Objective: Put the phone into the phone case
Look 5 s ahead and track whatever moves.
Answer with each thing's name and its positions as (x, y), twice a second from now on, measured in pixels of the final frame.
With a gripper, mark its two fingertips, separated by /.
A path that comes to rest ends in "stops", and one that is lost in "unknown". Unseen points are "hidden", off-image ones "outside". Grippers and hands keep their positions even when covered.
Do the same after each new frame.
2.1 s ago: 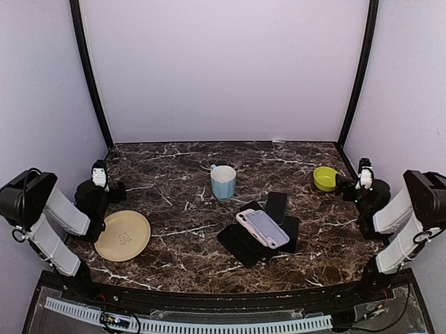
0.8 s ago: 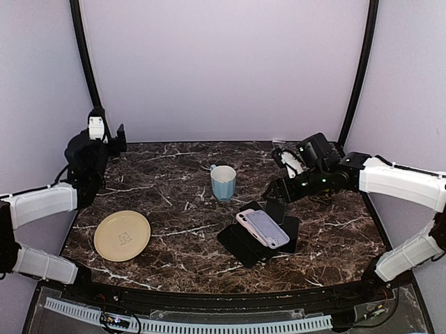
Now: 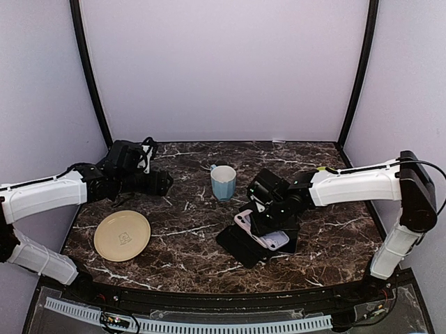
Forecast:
lavender phone case: (268, 230) (271, 225) (197, 259) (200, 264) stops
robot's left gripper: (151, 179)/(172, 181) (147, 179)/(168, 182) (145, 186)/(159, 185) (179, 228)/(184, 230) (188, 240)/(191, 242) (180, 264)/(183, 267) (177, 257)/(183, 261) (172, 252)/(185, 261) (171, 255)/(182, 261) (171, 262)/(178, 267) (175, 265)/(185, 271)
robot's right gripper: (252, 232)/(261, 229) (257, 225)/(257, 225) (191, 269)/(192, 267) (223, 277)/(223, 274) (225, 280)/(226, 279) (221, 239)/(223, 237) (263, 178)/(291, 179) (267, 200)/(292, 201) (264, 199)/(282, 201) (268, 190)/(280, 190) (259, 195)/(284, 194)

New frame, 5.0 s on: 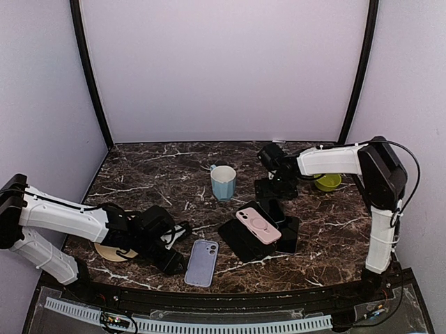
lavender phone case: (201, 263) (201, 263) (201, 263) (201, 263) (201, 263) (201, 263) (201, 263) (203, 264) (216, 267) stops
black phone with teal edge: (272, 206) (270, 205) (275, 206) (272, 206) (269, 187) (273, 181) (274, 180) (274, 183) (237, 222) (217, 256) (216, 263)
robot's left gripper: (175, 265)/(185, 271) (175, 265)/(185, 272) (175, 265)/(185, 272) (175, 265)/(185, 272) (176, 264)/(185, 272) (177, 263)/(186, 272) (177, 264)/(186, 271) (182, 270)/(189, 276) (185, 284)/(195, 290) (158, 256)/(175, 261) (160, 254)/(177, 259)
robot's right gripper: (259, 196)/(284, 195) (254, 199)/(276, 197) (269, 198)/(292, 196) (260, 206)/(285, 204) (262, 183)/(279, 183) (262, 185)/(284, 181) (265, 183)/(280, 181) (265, 171)/(283, 168) (224, 223)/(247, 218) (208, 258)/(230, 253) (204, 264)/(226, 259)

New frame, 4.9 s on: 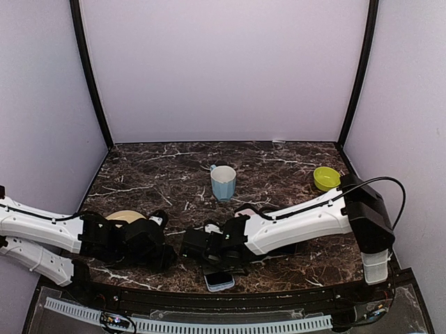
robot's left gripper: (159, 253)/(176, 257) (162, 253)/(178, 258) (161, 250)/(178, 256) (182, 234)/(195, 240) (202, 241)/(209, 246) (197, 241)/(205, 247) (185, 261)/(194, 268) (187, 267)/(197, 273) (174, 250)/(188, 255) (177, 251)/(193, 256) (190, 243)/(205, 243)
robot's right gripper: (204, 263)/(226, 259) (206, 267)/(228, 262) (206, 272)/(230, 265) (209, 276)/(235, 267) (234, 294)/(238, 293) (231, 292)/(240, 289) (226, 268)/(236, 265) (228, 276)/(238, 272) (204, 280)/(234, 269) (215, 274)/(233, 268) (202, 273)/(232, 261)

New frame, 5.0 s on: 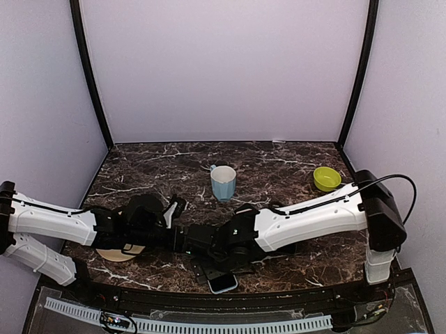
lavender phone case: (218, 269) (220, 268) (219, 266) (215, 258) (213, 253) (207, 252) (206, 245) (205, 243) (193, 218) (190, 210) (199, 216)
black phone with teal edge: (218, 268) (220, 267) (219, 265) (215, 257) (213, 252) (207, 252) (206, 245) (205, 244) (192, 218) (189, 210) (199, 216)
robot's left gripper: (189, 242)/(204, 243) (183, 246)/(199, 247) (184, 251)/(200, 250) (198, 251)/(210, 249) (211, 244)/(212, 244) (201, 244)/(202, 246) (202, 240)/(202, 244) (203, 242)/(203, 245) (151, 193)/(179, 198) (145, 202)/(174, 206) (193, 223)/(205, 228)
robot's right gripper: (200, 273)/(230, 262) (209, 278)/(230, 270) (209, 275)/(230, 267) (205, 262)/(227, 253) (206, 263)/(226, 251) (221, 238)/(237, 217) (206, 230)/(207, 229) (210, 237)/(210, 236) (194, 198)/(195, 198) (187, 191)/(200, 192) (246, 197)/(266, 193)

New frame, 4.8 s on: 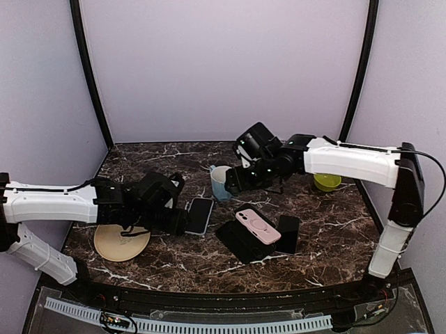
pink phone case: (258, 226) (258, 226) (258, 226) (257, 226) (256, 225) hidden hidden (267, 214) (266, 212) stops
black phone case: (238, 242) (238, 242) (236, 242) (232, 240) (231, 240) (229, 249) (223, 264) (220, 270) stops
black phone: (288, 235) (288, 235) (288, 235) (288, 235) (288, 235) (288, 235) (288, 235) (287, 235) (286, 235) (300, 232) (301, 231)
black phone with silver edge: (254, 240) (254, 240) (253, 240) (252, 238) (251, 237) (250, 232) stops
robot's left gripper: (173, 218)/(190, 223) (218, 228)/(230, 234) (215, 228)/(229, 236) (213, 215)/(225, 224) (214, 226)/(219, 230) (214, 229)/(214, 230) (207, 247)/(208, 247) (198, 250)/(204, 259) (191, 243)/(204, 259) (187, 244)/(201, 260) (184, 244)/(197, 260)
robot's right gripper: (225, 188)/(247, 184) (260, 216)/(280, 212) (251, 229)/(270, 223) (235, 241)/(251, 234) (231, 247)/(242, 243) (239, 243)/(244, 242) (242, 229)/(248, 227) (267, 222)/(296, 221) (273, 241)/(302, 240) (289, 234)/(315, 235) (290, 227)/(308, 227)

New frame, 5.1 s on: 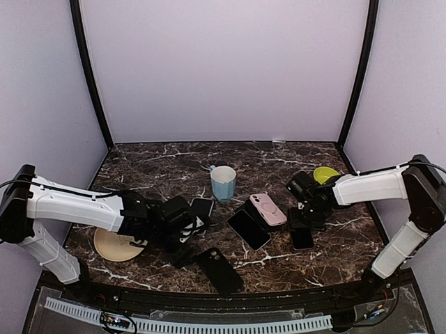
black phone: (300, 230) (285, 239) (220, 268) stops
robot's left gripper: (180, 247)/(193, 262) (172, 255)/(186, 268) (166, 248)/(182, 260) (165, 248)/(182, 260) (166, 249)/(182, 260) (167, 249)/(184, 261) (167, 250)/(184, 262) (176, 257)/(189, 269) (204, 282)/(211, 291) (207, 281)/(214, 289) (197, 271)/(207, 280)
robot's right gripper: (290, 228)/(308, 227) (267, 227)/(288, 222) (202, 267)/(222, 256) (206, 269)/(226, 259) (207, 268)/(227, 258) (207, 269)/(226, 258) (203, 267)/(228, 253) (225, 263)/(242, 256) (234, 277)/(239, 275) (232, 272)/(235, 272) (230, 281)/(243, 275)

